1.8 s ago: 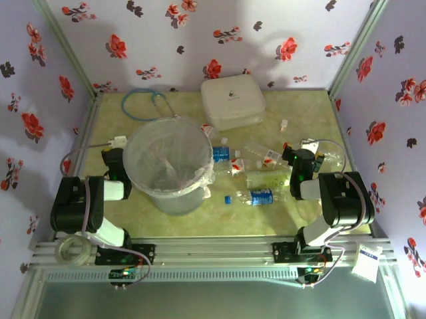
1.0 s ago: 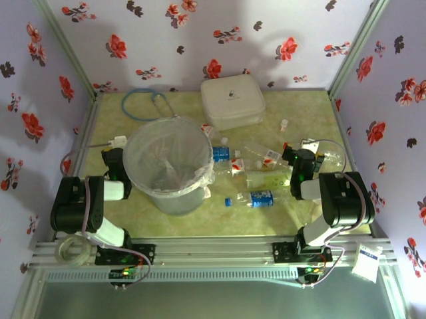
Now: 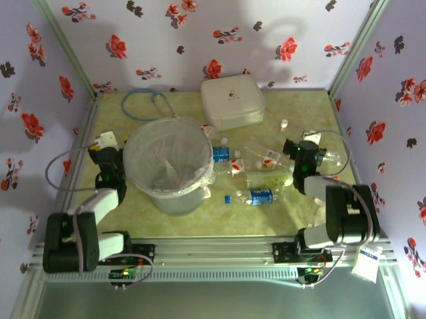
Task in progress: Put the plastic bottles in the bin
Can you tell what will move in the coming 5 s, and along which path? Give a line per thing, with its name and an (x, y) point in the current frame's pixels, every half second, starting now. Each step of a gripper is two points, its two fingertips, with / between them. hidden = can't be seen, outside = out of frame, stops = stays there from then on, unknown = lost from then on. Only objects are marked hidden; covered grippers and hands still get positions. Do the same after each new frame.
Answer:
red-label cola bottle: (322, 201) (322, 201) (323, 201) (317, 200) (313, 199) (313, 200) (305, 199) (309, 195) (291, 149) (218, 132) (205, 120)
robot's left gripper: (99, 144)/(124, 138) (60, 139)/(85, 122) (96, 137)/(119, 127) (113, 158)/(133, 150) (119, 159)/(138, 152) (121, 158)/(140, 150) (122, 157)/(140, 150) (122, 155)/(140, 148) (125, 152)/(144, 146) (129, 152)/(146, 147) (134, 151)/(140, 149)
robot's right gripper: (294, 140)/(317, 147) (334, 146)/(356, 162) (322, 173)/(341, 189) (320, 176)/(333, 187) (329, 171)/(336, 177) (319, 173)/(333, 185) (319, 180)/(325, 186) (327, 170)/(333, 175) (311, 112)/(316, 116) (219, 80)/(224, 79) (197, 72)/(203, 70)

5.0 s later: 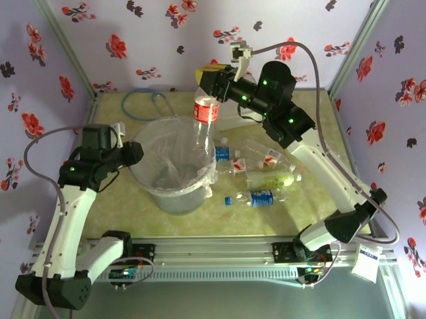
red-label cola bottle: (205, 120) (194, 152) (184, 166) (177, 171) stops
red-label cola bottle: (313, 153) (313, 153) (313, 153) (313, 153) (313, 153) (314, 152) (317, 149) (312, 138) (254, 126) (212, 128) (195, 148)
robot's left gripper: (134, 151)/(141, 149) (135, 149)/(138, 149) (136, 148)/(138, 148) (136, 148)/(139, 147) (135, 149)/(138, 148) (135, 148)/(138, 147) (136, 147)/(138, 146) (136, 146)/(139, 145) (138, 145)/(140, 144) stops
robot's right gripper: (197, 72)/(203, 70) (177, 114)/(183, 110) (177, 130)/(190, 121) (296, 106)/(315, 119) (330, 140)/(334, 162) (334, 146)/(333, 166) (338, 150)/(337, 162) (351, 133)/(350, 145) (295, 86)/(300, 94) (199, 104)/(209, 99) (179, 131)/(191, 122)

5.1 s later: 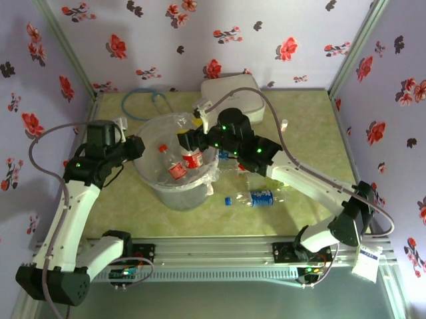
red-label cola bottle: (191, 152) (189, 161) stops
blue-label Pepsi bottle: (257, 198) (257, 198) (257, 198) (257, 198) (251, 199) (251, 200) (254, 196) (261, 184) (272, 147) (241, 117) (204, 134)
robot's right gripper: (178, 132)/(192, 121) (189, 126)/(212, 110) (276, 132)/(298, 144) (284, 174)/(293, 193) (273, 181)/(281, 200) (270, 185)/(277, 203) (272, 187)/(277, 201) (280, 166)/(288, 178) (300, 124)/(314, 134) (261, 76)/(277, 81) (192, 105)/(206, 99)

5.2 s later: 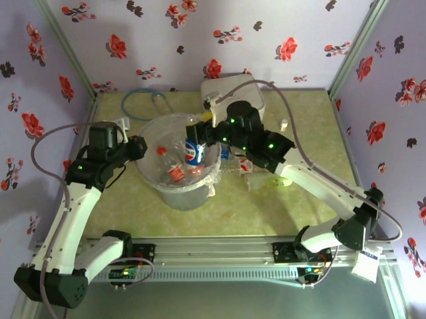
blue-label Pepsi bottle: (195, 150) (188, 163) (194, 173) stops
green-label bottle: (272, 179) (272, 179) (272, 179) (272, 179) (272, 179) (272, 179) (273, 181) (278, 174) (275, 142) (214, 107) (173, 140)
robot's right gripper: (187, 126)/(199, 119) (176, 143)/(190, 133) (180, 138)/(200, 125) (267, 114)/(291, 124) (281, 160)/(290, 178) (271, 169)/(275, 187) (270, 174)/(273, 186) (278, 172)/(280, 181) (273, 127)/(280, 133) (210, 96)/(220, 96) (167, 142)/(176, 138)

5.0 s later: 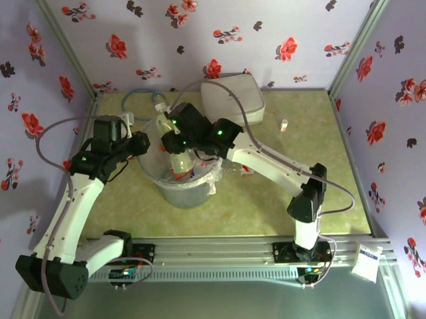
green-label bottle: (173, 140) (172, 154) (166, 161) (166, 165) stops
clear bottle with red-white label: (244, 167) (244, 167) (245, 167) (247, 167) (247, 167) (247, 167) (247, 168) (235, 157) (215, 137) (195, 118) (182, 128)
robot's right gripper: (167, 141)/(176, 138) (168, 159)/(177, 157) (160, 150)/(184, 147) (197, 122)/(221, 123) (265, 139)/(276, 156) (247, 157)/(256, 177) (244, 160)/(251, 179) (255, 158)/(259, 172) (278, 126)/(286, 137) (226, 87)/(238, 91) (171, 133)/(184, 130)

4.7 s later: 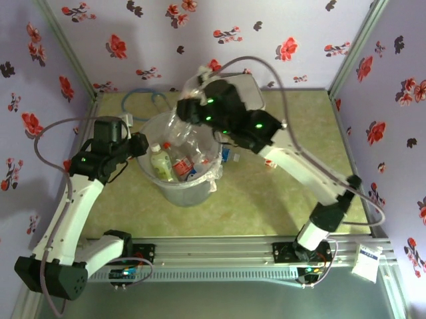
clear bottle with red-white label: (186, 110) (179, 140) (178, 148) (179, 150) stops
clear bottle with red-white label: (268, 156) (268, 156) (268, 156) (268, 156) (268, 156) (268, 156) (269, 155) (269, 154) (267, 156) (272, 151) (286, 136)
robot's right gripper: (181, 105)/(195, 104) (170, 140)/(183, 137) (162, 151)/(182, 145) (172, 135)/(197, 130) (258, 124)/(277, 139) (278, 142)/(282, 164) (274, 142)/(275, 164) (272, 147)/(273, 168) (272, 151)/(273, 168) (274, 149)/(275, 164) (290, 128)/(295, 141)

